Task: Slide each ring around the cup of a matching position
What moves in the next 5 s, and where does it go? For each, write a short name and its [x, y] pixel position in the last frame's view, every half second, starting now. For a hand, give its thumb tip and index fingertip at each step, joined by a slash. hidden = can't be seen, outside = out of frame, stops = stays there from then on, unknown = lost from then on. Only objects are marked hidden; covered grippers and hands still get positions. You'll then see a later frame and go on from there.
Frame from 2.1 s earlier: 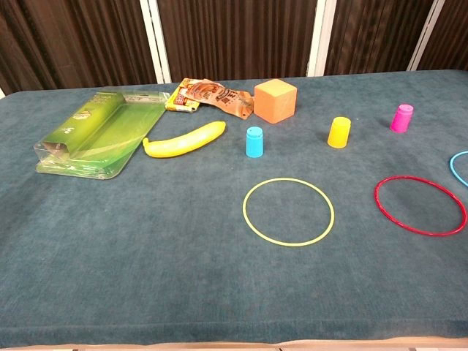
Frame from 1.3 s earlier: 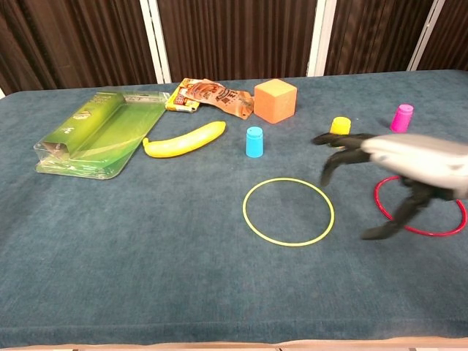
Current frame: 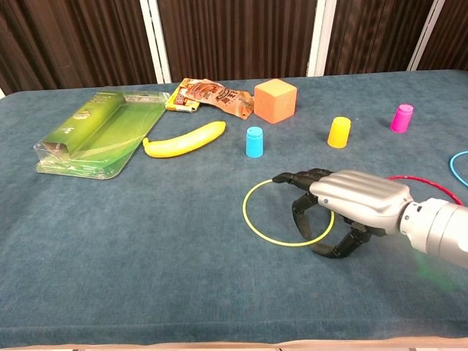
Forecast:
yellow ring: [288, 212] [288, 212] [284, 213] [279, 215] [272, 201] [262, 168] [246, 116] [258, 137] [260, 152] stops
five-fingered robot hand: [312, 247]/[309, 240] [310, 246]/[307, 241] [308, 246]/[306, 242] [307, 244]/[304, 240] [301, 226]/[299, 222] [290, 189]/[287, 184] [268, 135]/[266, 130] [277, 150]/[269, 137] [313, 173]/[286, 130] [414, 228]/[393, 206] [440, 235]/[431, 220]

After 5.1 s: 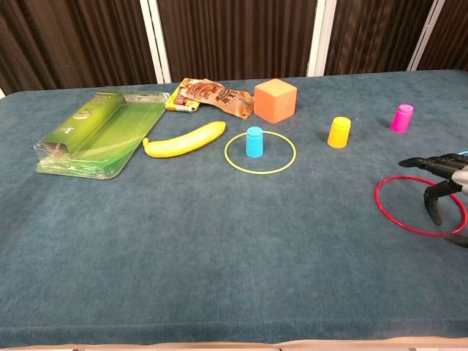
red ring: [420, 205] [420, 205] [420, 205] [420, 203] [412, 201] [397, 180] [369, 133] [346, 107] [348, 129] [346, 148] [346, 148]
five-fingered robot hand: [445, 237]/[439, 223] [445, 237]/[442, 231] [445, 238]/[442, 233] [446, 238]/[443, 233] [441, 230]/[438, 225] [429, 201]/[426, 196] [400, 146]/[397, 142] [370, 117]/[367, 113] [382, 137]/[368, 110] [399, 156]/[368, 93] outside

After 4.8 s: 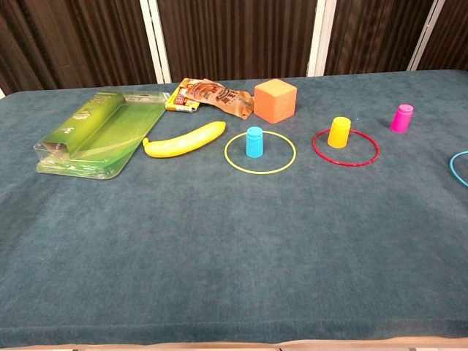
blue ring: [467, 175] [467, 175] [467, 175] [467, 175] [467, 174] [467, 173] [467, 161] [450, 122] [415, 107] [404, 134] [404, 134]
five-fingered robot hand: outside outside outside outside outside outside outside outside [436, 122]/[426, 106] [442, 139]/[419, 91] [466, 146]/[441, 78]

